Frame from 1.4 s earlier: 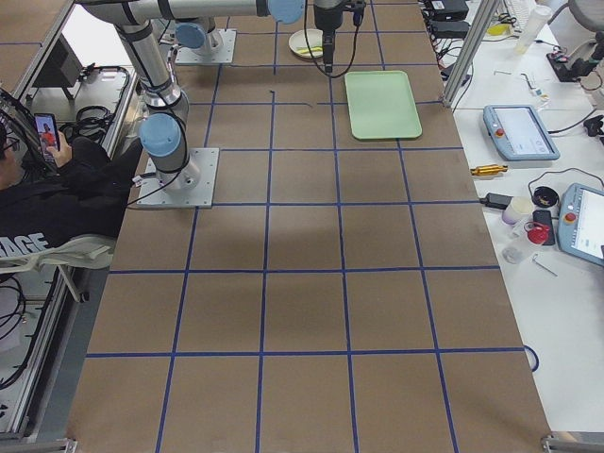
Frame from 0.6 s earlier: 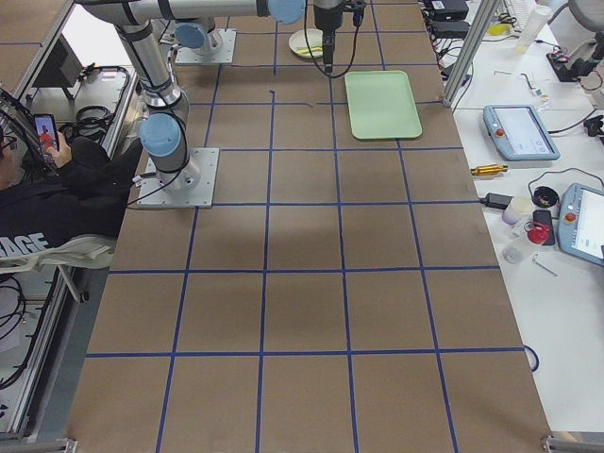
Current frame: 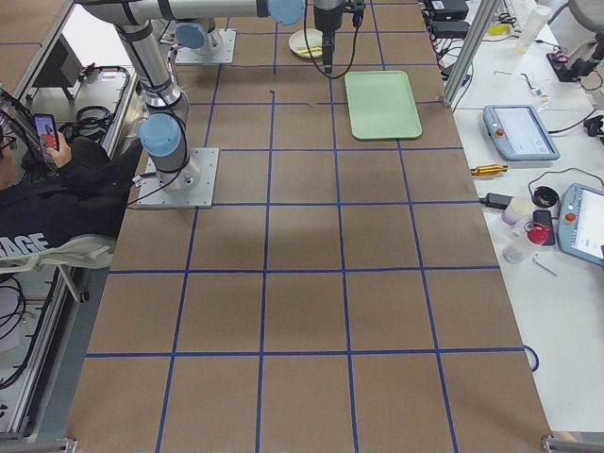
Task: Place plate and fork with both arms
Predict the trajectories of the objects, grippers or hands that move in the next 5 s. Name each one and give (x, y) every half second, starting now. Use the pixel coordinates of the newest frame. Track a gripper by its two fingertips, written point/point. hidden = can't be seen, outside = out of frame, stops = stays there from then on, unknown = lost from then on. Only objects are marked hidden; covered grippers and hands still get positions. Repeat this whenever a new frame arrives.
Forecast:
cream round plate: (311, 43) (311, 43) (311, 43) (311, 43) (311, 43) (311, 43) (311, 43) (337, 51) (366, 64) (386, 96) (383, 99)
yellow plastic fork: (311, 49) (311, 49) (311, 49) (311, 49) (311, 49) (311, 49) (311, 49) (337, 57) (367, 70) (387, 103) (384, 107)
pale green spoon: (307, 44) (307, 44) (307, 44) (307, 44) (307, 44) (307, 44) (307, 44) (333, 53) (362, 66) (381, 98) (378, 102)
robot's left gripper: outside outside outside outside/(313, 5) (305, 23)/(305, 30) (305, 34)/(306, 35) (313, 29)/(313, 29) (339, 34)/(339, 34) (373, 66)/(373, 66) (379, 83)/(379, 83) (376, 80)/(378, 82)

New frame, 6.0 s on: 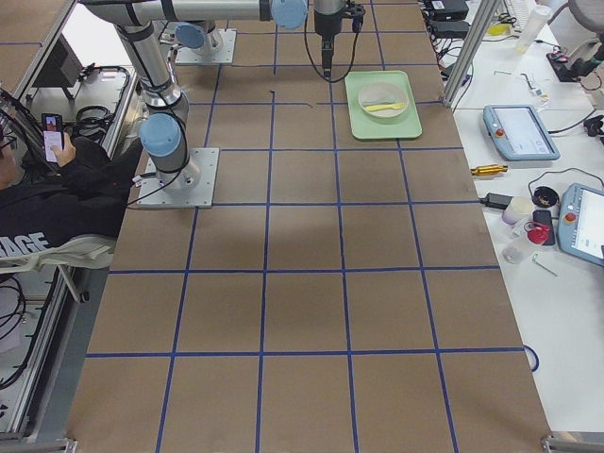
robot's left gripper: outside/(347, 6) outside outside stops
robot's right gripper: (329, 59)/(327, 76) (328, 60)/(327, 78) (335, 63)/(335, 80) (368, 72)/(372, 88) (367, 94)/(374, 109) (374, 101)/(378, 110) (377, 103)/(380, 111) (379, 102)/(382, 110) (379, 105)/(381, 111) (378, 108)/(380, 112) (387, 102)/(389, 106)

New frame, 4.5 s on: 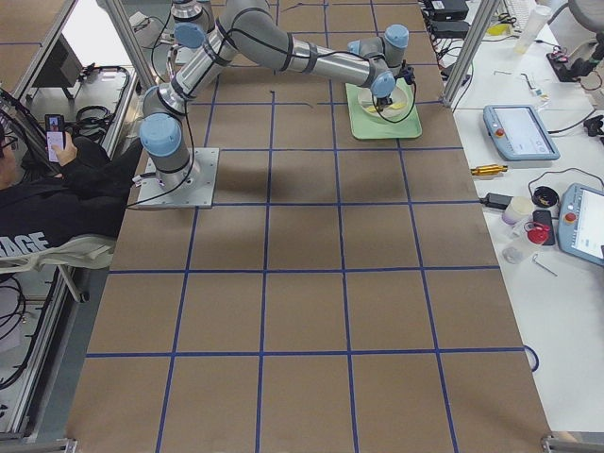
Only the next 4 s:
yellow plastic fork: (384, 107) (386, 115) (388, 123) (389, 128) stops
robot's right gripper: (378, 108)/(380, 112) (387, 102)/(388, 106) (389, 123)/(390, 127) (384, 129)/(385, 133) (383, 124)/(385, 132) (382, 90)/(387, 108) (344, 58)/(346, 77) (316, 64)/(316, 83) (315, 61)/(315, 80)

